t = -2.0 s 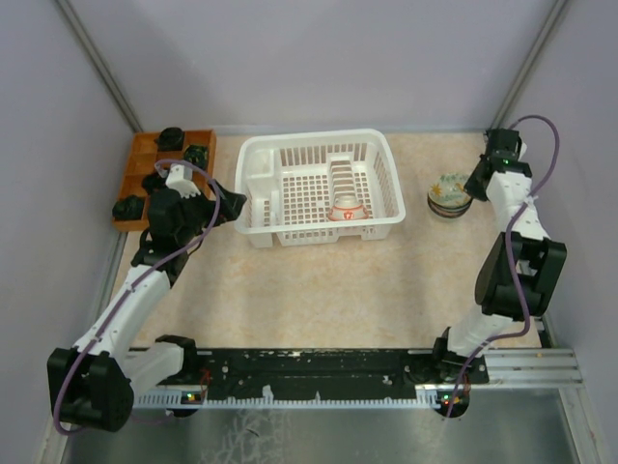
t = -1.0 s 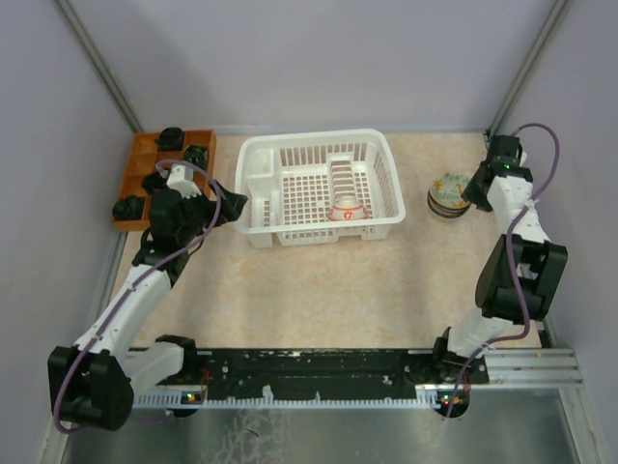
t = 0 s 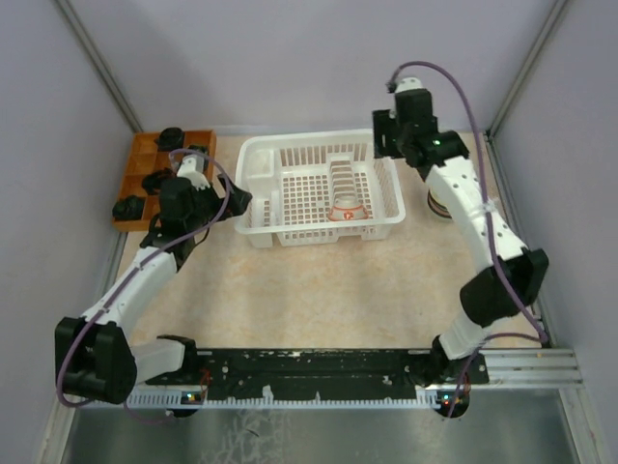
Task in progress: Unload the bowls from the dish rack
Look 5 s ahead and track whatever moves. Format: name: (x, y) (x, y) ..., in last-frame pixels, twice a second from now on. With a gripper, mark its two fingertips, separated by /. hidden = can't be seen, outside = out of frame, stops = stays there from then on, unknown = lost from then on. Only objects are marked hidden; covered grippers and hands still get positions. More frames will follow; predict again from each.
orange and white patterned bowl: (348, 209) (348, 209) (348, 209) (348, 209) (348, 209) (351, 211) (352, 211) (352, 212) (353, 213) (358, 211) (365, 209)
robot's left gripper: (224, 201)/(250, 195) (231, 207)/(258, 202) (231, 210)/(259, 206) (231, 211)/(258, 206) (231, 213)/(258, 207) (232, 212)/(259, 207) (232, 209)/(256, 204) (249, 203)/(254, 201) stops
robot's right gripper: (380, 146)/(405, 142) (335, 182)/(361, 169) (328, 201)/(354, 181) (321, 220)/(344, 198) (328, 222)/(349, 198) (337, 223)/(356, 200) (340, 220)/(357, 199) (340, 218)/(356, 199) (340, 217)/(356, 199) (339, 212)/(357, 195) (348, 204)/(370, 192)

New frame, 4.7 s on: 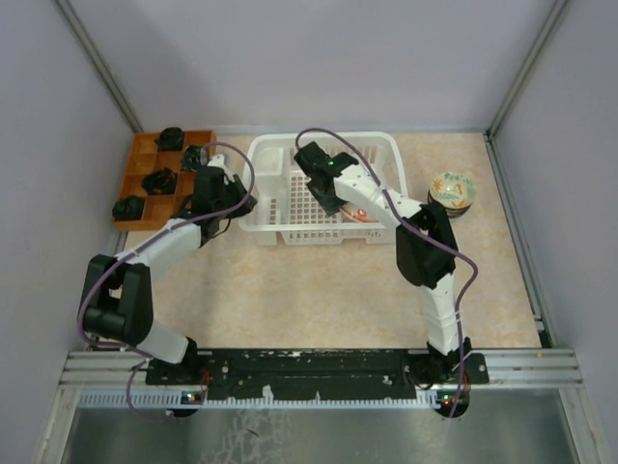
orange and white patterned bowl: (360, 210) (368, 209) (376, 208) (377, 207) (377, 206) (378, 206) (377, 207) (377, 207) (377, 207) (376, 206) (373, 201)
robot's right gripper: (341, 207)/(361, 192) (356, 204)/(379, 195) (362, 195)/(386, 193) (363, 190)/(386, 192) (363, 187)/(390, 191) (371, 187)/(397, 187) (377, 193)/(395, 189) (380, 195)/(389, 191) (382, 197)/(387, 195) (387, 197)/(388, 197) (388, 186)/(389, 186)

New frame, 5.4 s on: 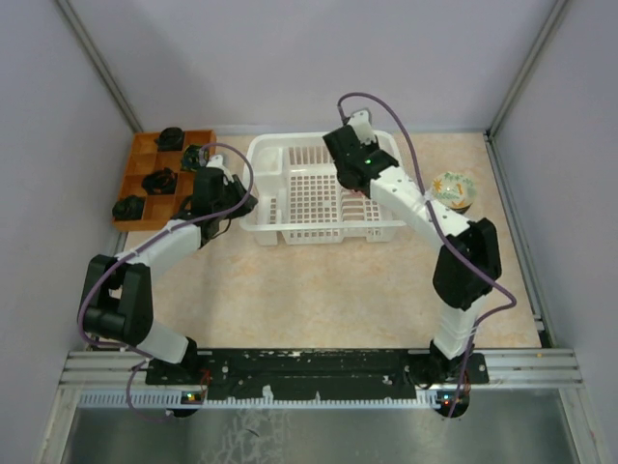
orange and white patterned bowl: (364, 182) (392, 183) (420, 184) (447, 186) (451, 188) stops
robot's left gripper: (250, 202)/(255, 200) (251, 202)/(256, 200) (250, 203)/(259, 200) (248, 202)/(260, 199) (248, 204)/(260, 200) (248, 205)/(260, 201) (249, 205)/(260, 202) (249, 205)/(260, 202) (249, 205)/(260, 201) (243, 202)/(263, 196) (224, 191)/(251, 184)
robot's right gripper: (383, 166)/(384, 166) (438, 154)/(439, 155) (460, 177)/(461, 177) (469, 193)/(470, 193) (474, 197)/(475, 198) (476, 197)/(477, 198) (474, 197)/(475, 198) (474, 197)/(475, 198) (470, 193)/(476, 197) (475, 185)/(483, 190) (458, 182)/(488, 203)

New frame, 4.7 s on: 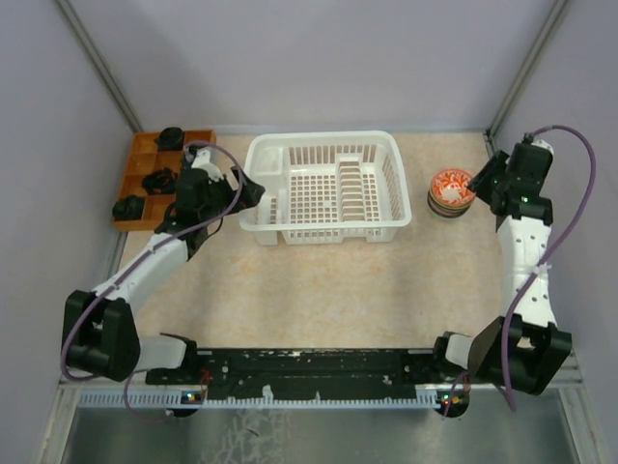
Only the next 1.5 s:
robot's left gripper: (237, 195)/(263, 188) (213, 203)/(240, 195) (209, 221)/(235, 213) (208, 225)/(235, 216)
robot's right gripper: (473, 181)/(485, 190) (449, 197)/(478, 216) (421, 236)/(449, 247) (405, 245)/(431, 252)

